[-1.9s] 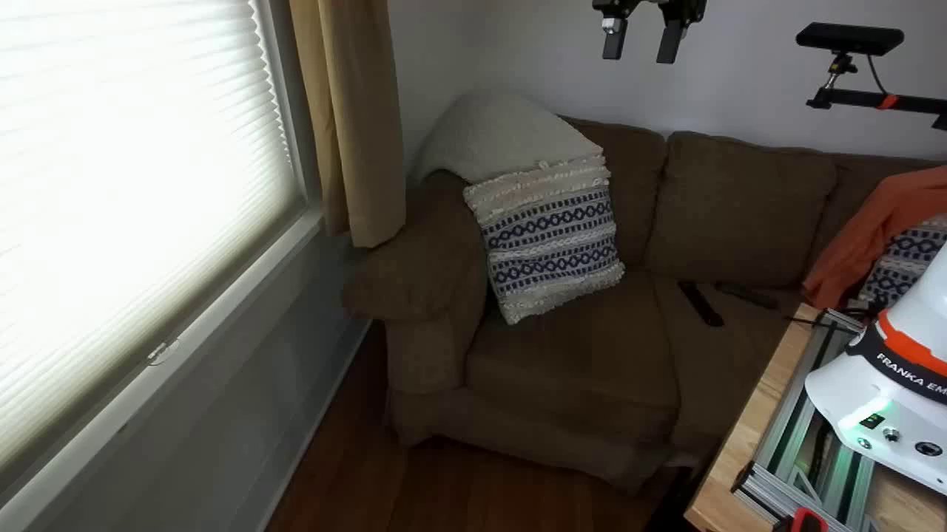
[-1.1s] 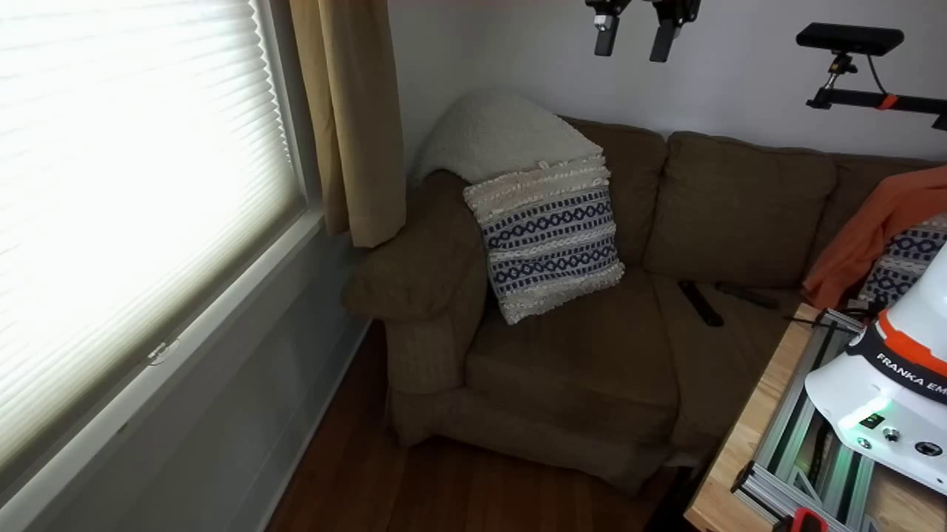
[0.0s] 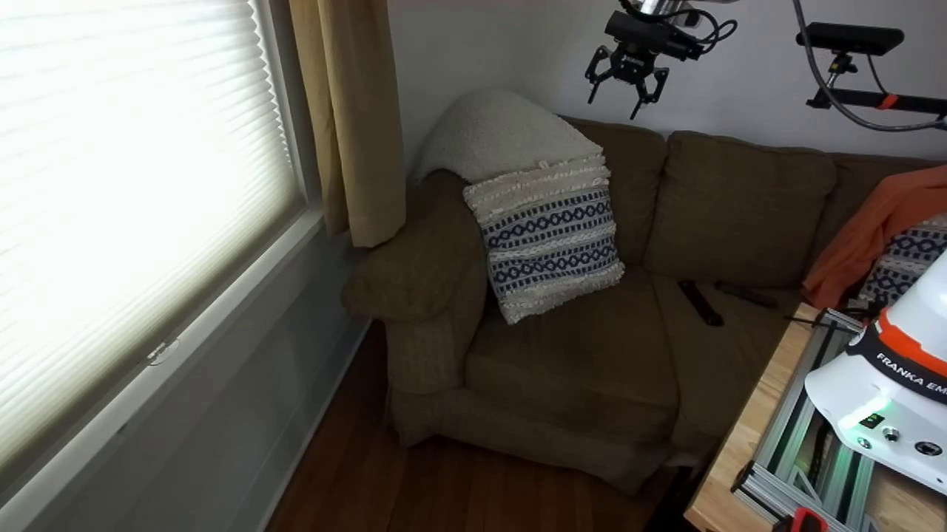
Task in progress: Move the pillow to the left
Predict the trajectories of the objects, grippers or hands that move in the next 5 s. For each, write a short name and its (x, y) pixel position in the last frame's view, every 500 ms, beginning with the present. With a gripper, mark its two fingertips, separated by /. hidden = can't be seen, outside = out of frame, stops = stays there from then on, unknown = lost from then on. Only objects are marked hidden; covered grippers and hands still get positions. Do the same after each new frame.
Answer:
gripper: (630, 118)/(592, 104) (628, 119)/(590, 105) (617, 126)/(581, 112) (586, 149)/(555, 137) (559, 164)/(533, 150) (550, 180)/(525, 168) (547, 184)/(525, 171) (547, 183)/(525, 169) (543, 190)/(525, 172) (544, 195)/(534, 185) (549, 189)/(545, 186)

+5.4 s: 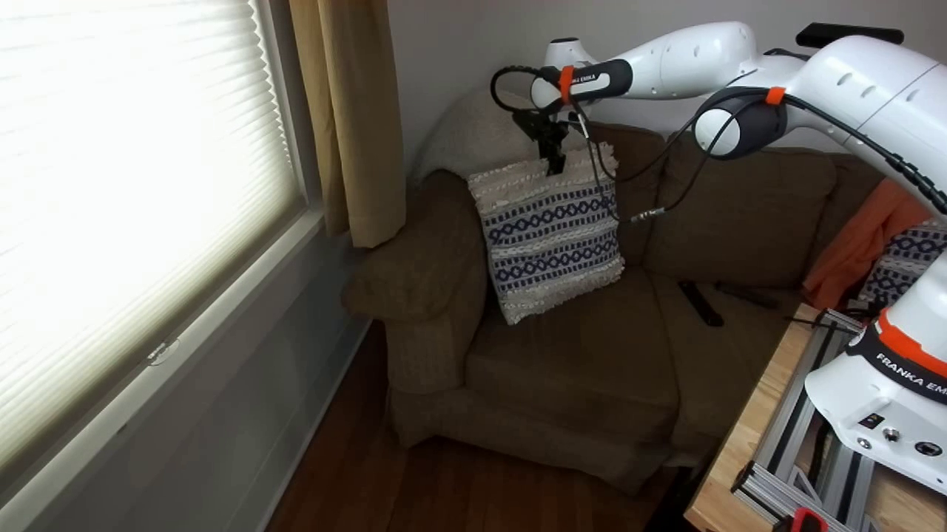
white and blue patterned pillow: (549, 231) (552, 223) (567, 214) (611, 207) (658, 199) (696, 203) (693, 218) (689, 226) (673, 231) (665, 232) (664, 232)
gripper: (550, 179)/(547, 177) (553, 168)/(551, 165) (575, 165)/(574, 162) (618, 156)/(617, 152) (672, 142)/(671, 139) (726, 140)/(724, 137) (711, 165)/(709, 162) (709, 179)/(707, 176) (692, 173)/(687, 165) (638, 172)/(627, 154) (600, 170)/(582, 153)

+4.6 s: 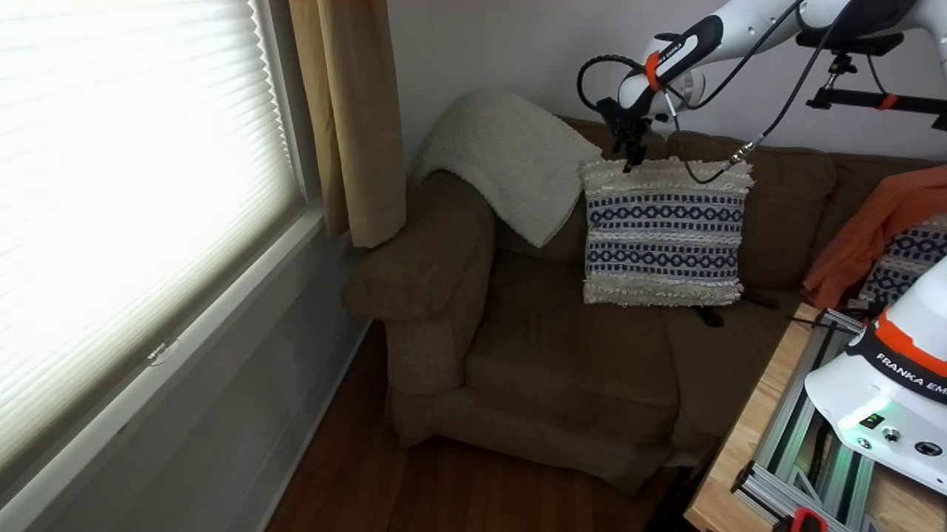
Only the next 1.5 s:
gripper: (625, 173)/(613, 155) (601, 168)/(580, 151) (614, 148)/(583, 137) (662, 113)/(623, 115)

